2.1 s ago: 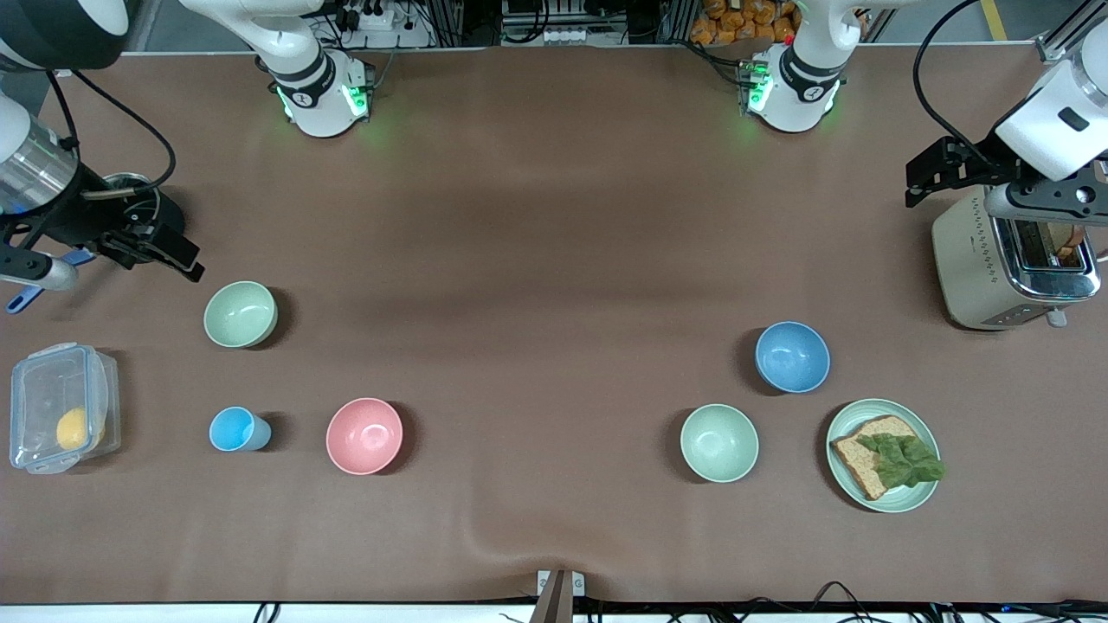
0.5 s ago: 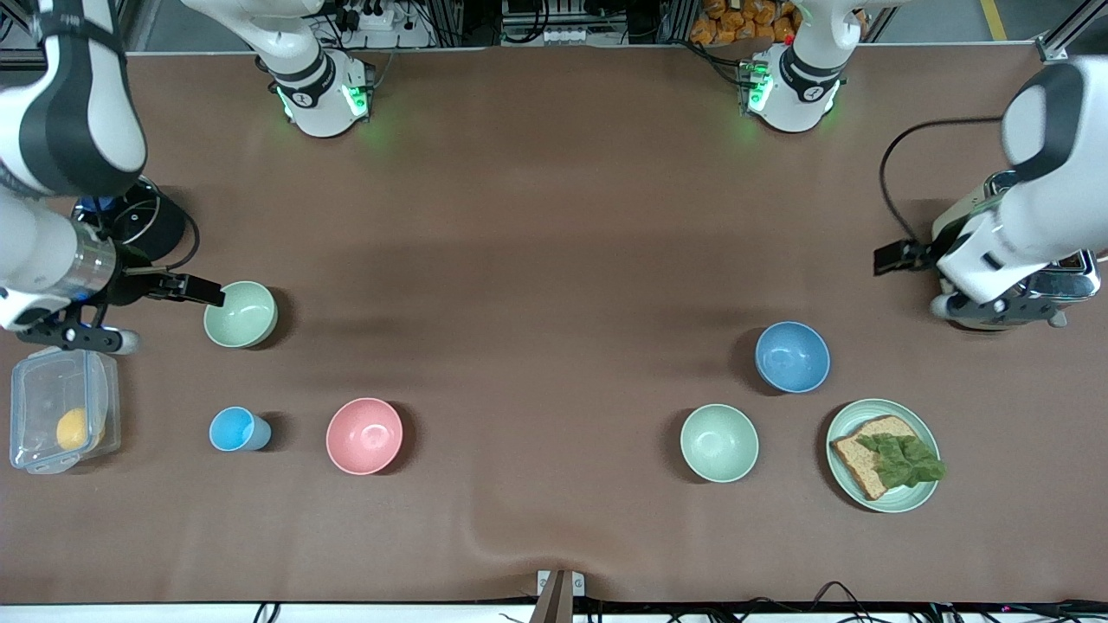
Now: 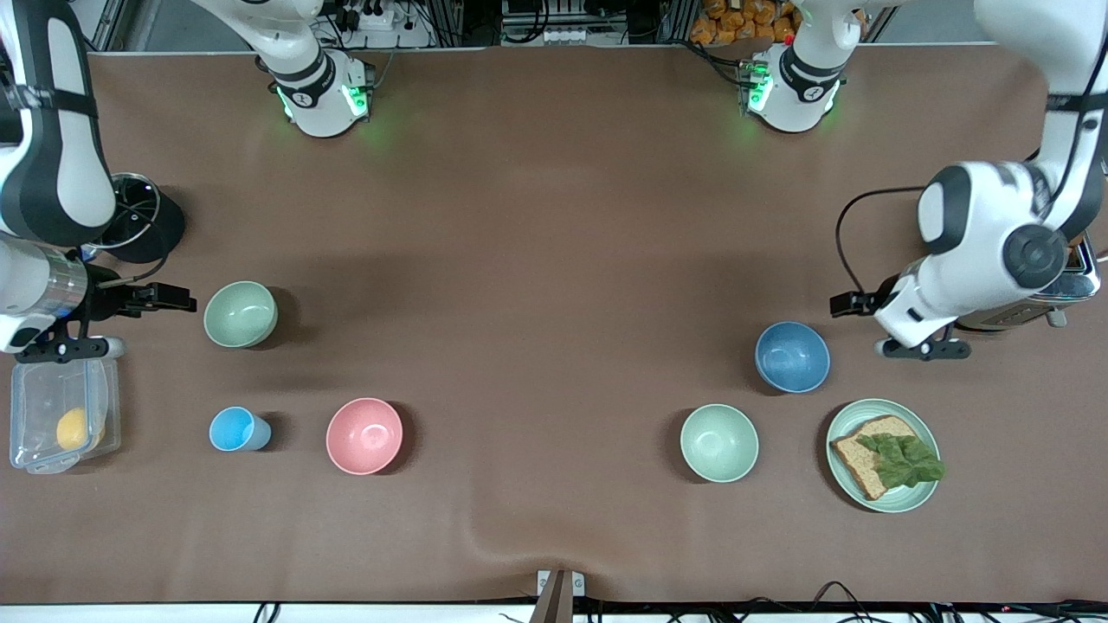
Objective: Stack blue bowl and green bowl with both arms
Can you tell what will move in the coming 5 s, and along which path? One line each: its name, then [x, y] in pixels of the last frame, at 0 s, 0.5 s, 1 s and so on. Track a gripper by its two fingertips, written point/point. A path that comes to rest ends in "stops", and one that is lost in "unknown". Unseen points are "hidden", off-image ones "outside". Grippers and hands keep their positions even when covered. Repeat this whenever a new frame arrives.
green bowl: [241, 315] [241, 315] [241, 315] [242, 313] [246, 304] [249, 295] [325, 287] [406, 279] [481, 271] [539, 270] [557, 265]
blue bowl: [791, 356] [791, 356] [791, 356] [792, 356] [794, 356] [791, 356] [790, 357] [790, 358] [776, 348] [756, 328] [710, 296]
robot's left gripper: [836, 313]/[886, 314] [821, 341]/[868, 342] [803, 356]/[847, 357] [811, 360]/[832, 360] [819, 361]/[822, 361] [819, 361]/[822, 361] [818, 361]/[821, 361] [817, 361]/[819, 362] [821, 359]/[824, 359] [786, 326]/[789, 325] [738, 294]/[742, 294]
robot's right gripper: [141, 311]/[193, 306] [160, 315]/[206, 306] [186, 312]/[224, 307] [211, 315]/[216, 314] [211, 306]/[213, 306] [215, 298]/[217, 298] [276, 284]/[278, 284] [367, 272]/[370, 272] [452, 262]/[454, 263] [511, 257]/[513, 258] [531, 250]/[533, 251]

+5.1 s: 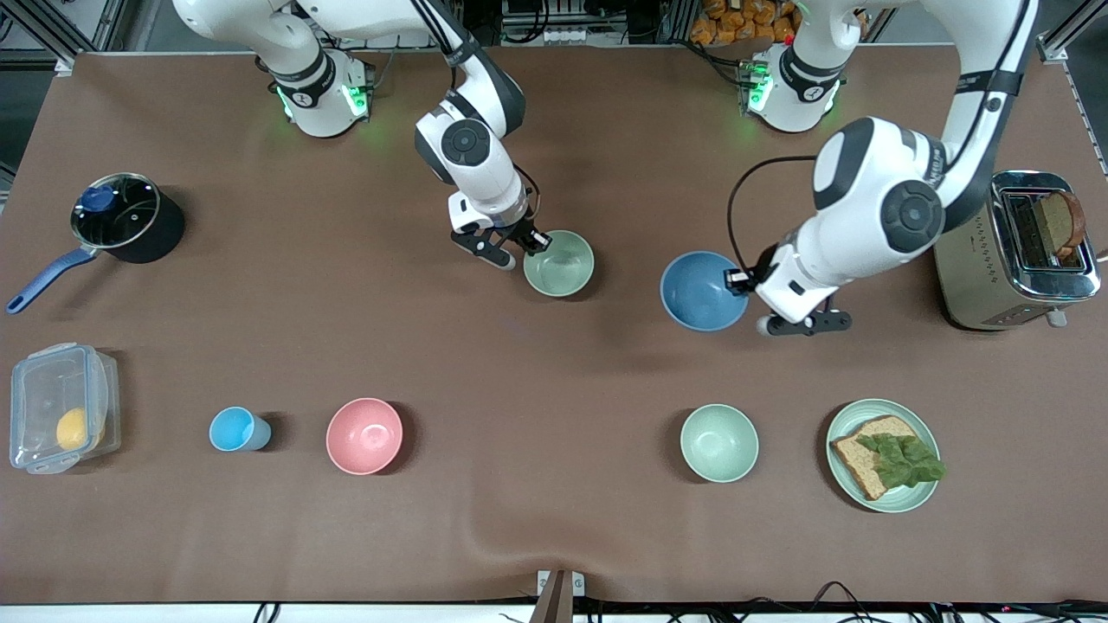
green bowl: [559, 265] [559, 265] [559, 265] [559, 265] hidden hidden hidden hidden hidden hidden [589, 279]
blue bowl: [703, 291] [682, 275] [648, 267] [614, 266] [582, 267] [560, 267] [555, 265] [559, 266] [573, 276] [580, 276] [587, 275]
robot's left gripper: [733, 290]/[736, 290] [713, 277]/[716, 277] [678, 268]/[681, 267] [643, 266]/[646, 266] [608, 265]/[611, 265] [587, 267]/[590, 267] [582, 264]/[585, 264] [581, 264]/[584, 263] [570, 273]/[604, 271] [581, 276]/[630, 270] [648, 322]/[699, 308]
robot's right gripper: [531, 251]/[533, 252] [527, 252]/[544, 263] [503, 252]/[534, 279] [501, 261]/[517, 300] [512, 268]/[522, 307] [513, 270]/[520, 311] [513, 269]/[522, 310] [514, 268]/[524, 308] [504, 261]/[520, 299] [442, 260]/[464, 297] [362, 253]/[391, 287]

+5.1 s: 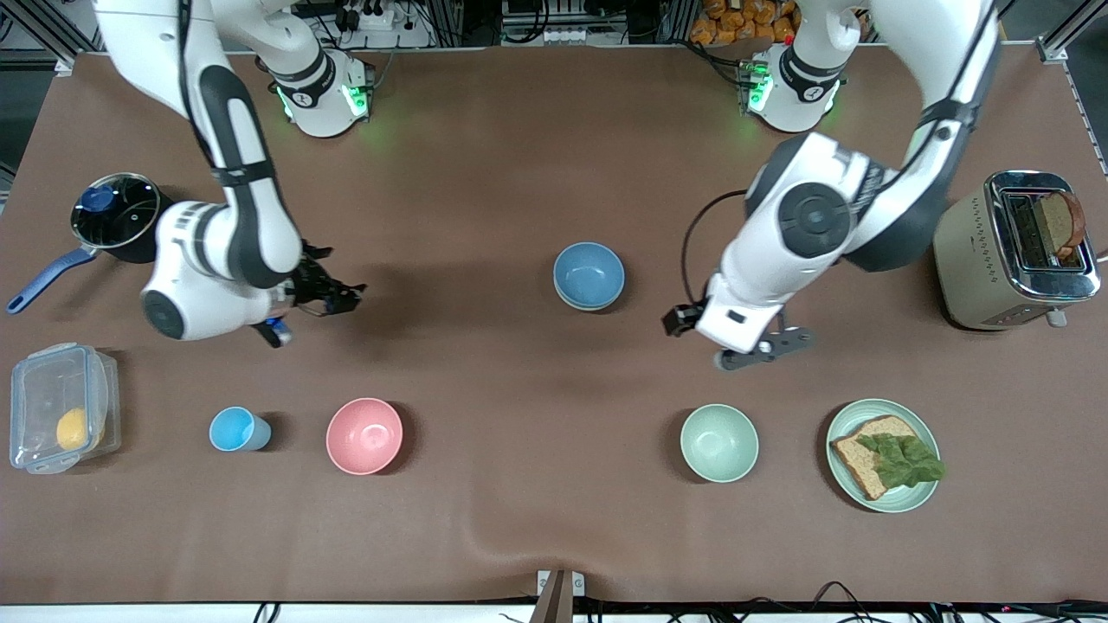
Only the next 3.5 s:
robot's left gripper: [676, 331]/[727, 315] [764, 311]/[824, 297] [830, 259]/[901, 250] [941, 204]/[1020, 202] [919, 209]/[995, 209] [910, 208]/[985, 209] stops
robot's right gripper: [334, 252]/[365, 286] [244, 260]/[280, 289] [198, 270]/[234, 297] [183, 261]/[224, 281] [122, 258]/[176, 274] [63, 273]/[126, 269] [54, 268]/[118, 268] [58, 249]/[127, 248]

